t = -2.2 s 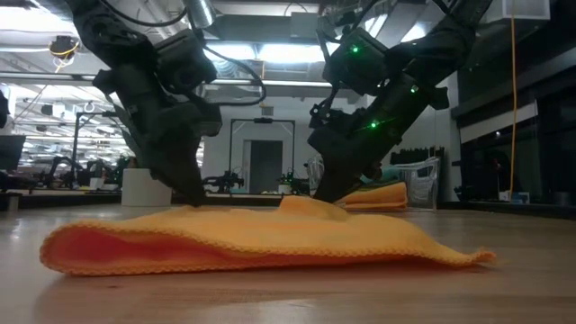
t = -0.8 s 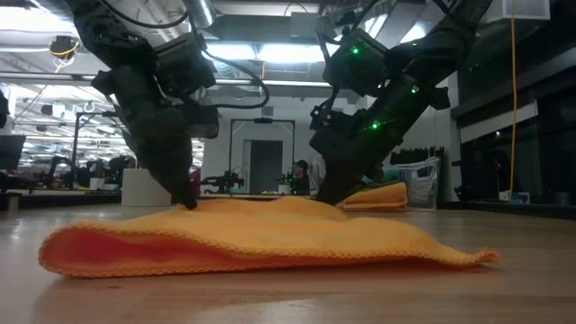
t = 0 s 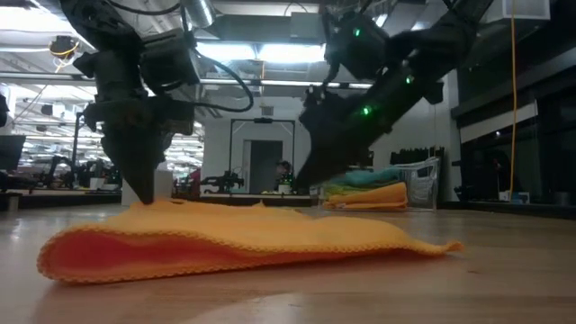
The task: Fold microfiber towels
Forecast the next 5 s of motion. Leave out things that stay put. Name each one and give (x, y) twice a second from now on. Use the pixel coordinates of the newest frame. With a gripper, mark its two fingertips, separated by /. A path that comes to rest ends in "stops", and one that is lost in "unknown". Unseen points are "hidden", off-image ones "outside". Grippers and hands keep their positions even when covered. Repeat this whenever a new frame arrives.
orange microfiber towel: (236, 229) (234, 228) (205, 230) (196, 230) (196, 230) (196, 230) (196, 230) (198, 231) (210, 234) (236, 236) (245, 173)
robot's left gripper: (149, 200)/(149, 200) (146, 195)/(146, 195) (105, 207)/(105, 207) (119, 178)/(114, 178) (133, 143)/(124, 135) (134, 119)/(92, 91) (136, 192)/(55, 172) (118, 267)/(35, 283) (94, 287)/(32, 314) (77, 292)/(76, 292) outside
robot's right gripper: (292, 186)/(295, 187) (299, 176)/(308, 176) (298, 177)/(307, 178) (297, 176)/(305, 178) (314, 166)/(312, 174) (350, 143)/(327, 143) (358, 157)/(322, 161) (359, 263)/(319, 240) (348, 261)/(332, 252) (378, 269)/(377, 268) (406, 172)/(405, 172)

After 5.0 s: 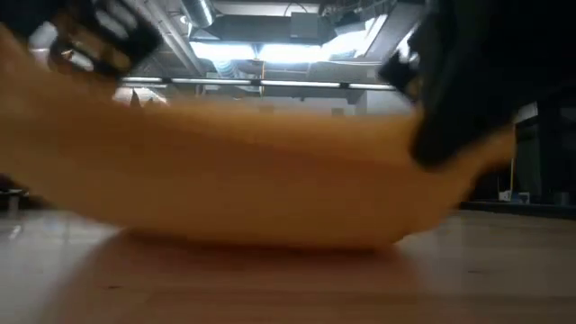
orange microfiber towel: (245, 173) (214, 137) (207, 189) (204, 201) (200, 213) (198, 221) (198, 221) (204, 220) stops
robot's left gripper: outside outside (113, 115)/(113, 115) (124, 185)/(124, 185) (160, 171)/(148, 180) (152, 151)/(142, 164) (101, 86)/(93, 90) (80, 69)/(72, 69) (104, 80)/(96, 73) (128, 190)/(125, 189) (119, 213)/(115, 214)
robot's right gripper: (406, 172)/(405, 172) (357, 33)/(356, 33) (300, 124)/(300, 124) (282, 175)/(282, 174) (279, 178)/(283, 172) (271, 148)/(278, 141) (206, 154)/(218, 158) (169, 211)/(184, 208) (169, 168)/(186, 166) (167, 167)/(183, 166) (192, 214)/(206, 208)

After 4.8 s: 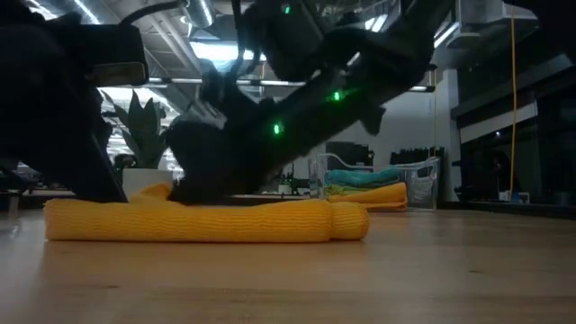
robot's left gripper: (126, 205)/(123, 205) (113, 234)/(109, 238) (118, 217)/(112, 220) (154, 164)/(152, 167) (167, 199)/(168, 206) (192, 171)/(192, 175) (162, 186)/(159, 189) (127, 223)/(126, 225) (110, 205)/(103, 202) (148, 148)/(141, 151) (112, 105)/(105, 107)
robot's right gripper: (169, 198)/(184, 195) (192, 188)/(205, 182) (202, 185)/(214, 176) (257, 164)/(265, 161) (240, 168)/(248, 169) (244, 165)/(250, 167) (244, 205)/(258, 203) (269, 227)/(273, 218) (278, 214)/(272, 207) (382, 196)/(371, 189) (402, 144)/(394, 148)

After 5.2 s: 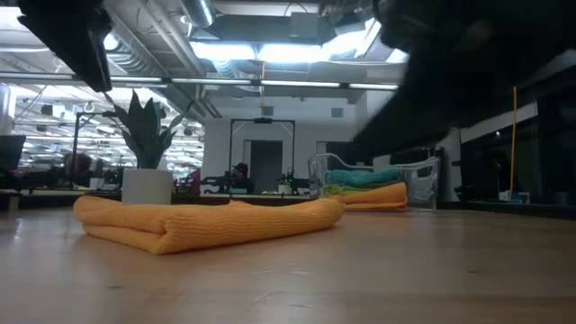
orange microfiber towel: (203, 222) (203, 222) (203, 222) (182, 224) (200, 224) (210, 224) (210, 224) (210, 224) (214, 224) (222, 223) (229, 225)
robot's left gripper: (108, 90)/(103, 91) (125, 109)/(109, 87) (179, 179)/(172, 168) (149, 223)/(140, 212) (150, 186)/(132, 169) (161, 170)/(143, 154) (167, 111)/(142, 83) (159, 124)/(112, 83) (163, 217)/(120, 215) (170, 255)/(136, 275) (156, 264)/(143, 273)
robot's right gripper: (348, 152)/(348, 158) (252, 138)/(262, 142) (248, 183)/(261, 184) (237, 233)/(239, 228) (249, 154)/(248, 157) (297, 146)/(290, 152) (300, 124)/(289, 138) (314, 172)/(286, 185) (316, 223)/(291, 217) (333, 253)/(306, 233) (341, 271)/(321, 252)

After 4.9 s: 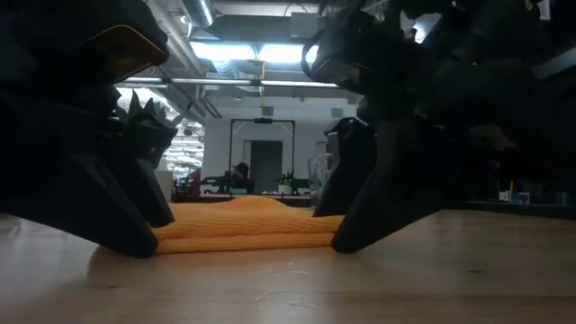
orange microfiber towel: (225, 224) (245, 227) (212, 200) (170, 177) (128, 155) (160, 177) (272, 157) (205, 182) (166, 213) (168, 192) (169, 195)
robot's left gripper: (160, 261)/(141, 274) (148, 269)/(148, 269) (95, 186)/(95, 186) outside (22, 23)/(22, 23) (90, 98)/(90, 98) (178, 105)/(178, 105) (93, 122)/(93, 122) (112, 187)/(112, 187) (138, 127)/(138, 127) (118, 163)/(118, 163)
robot's right gripper: (341, 271)/(317, 247) (341, 266)/(338, 263) (337, 213)/(337, 213) (343, 44)/(343, 46) (269, 103)/(269, 103) (316, 129)/(316, 130) (415, 16)/(414, 18) (334, 107)/(334, 108) (282, 203)/(282, 203) (259, 156)/(259, 156) (274, 159)/(274, 159)

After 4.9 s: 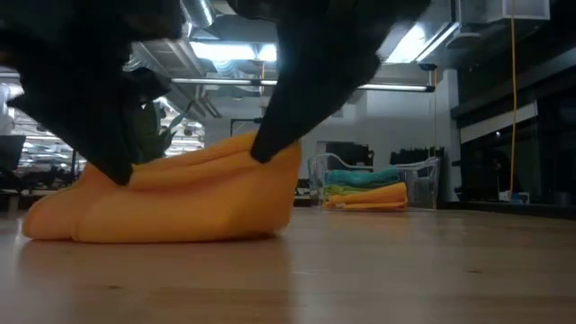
orange microfiber towel: (173, 198) (153, 182) (129, 182) (96, 230) (91, 223) (85, 218) (71, 194) (62, 193) (58, 210) stops
robot's left gripper: (125, 180)/(125, 180) outside (17, 106)/(17, 106) outside outside outside outside outside outside outside outside
robot's right gripper: (260, 160)/(260, 160) (408, 49)/(406, 51) (232, 117)/(232, 117) (183, 225)/(183, 224) (184, 233)/(184, 233) (189, 236)/(189, 236) (164, 177)/(164, 176) (104, 129)/(105, 129) (106, 198)/(107, 197) (107, 156)/(127, 150) (187, 47)/(202, 59)

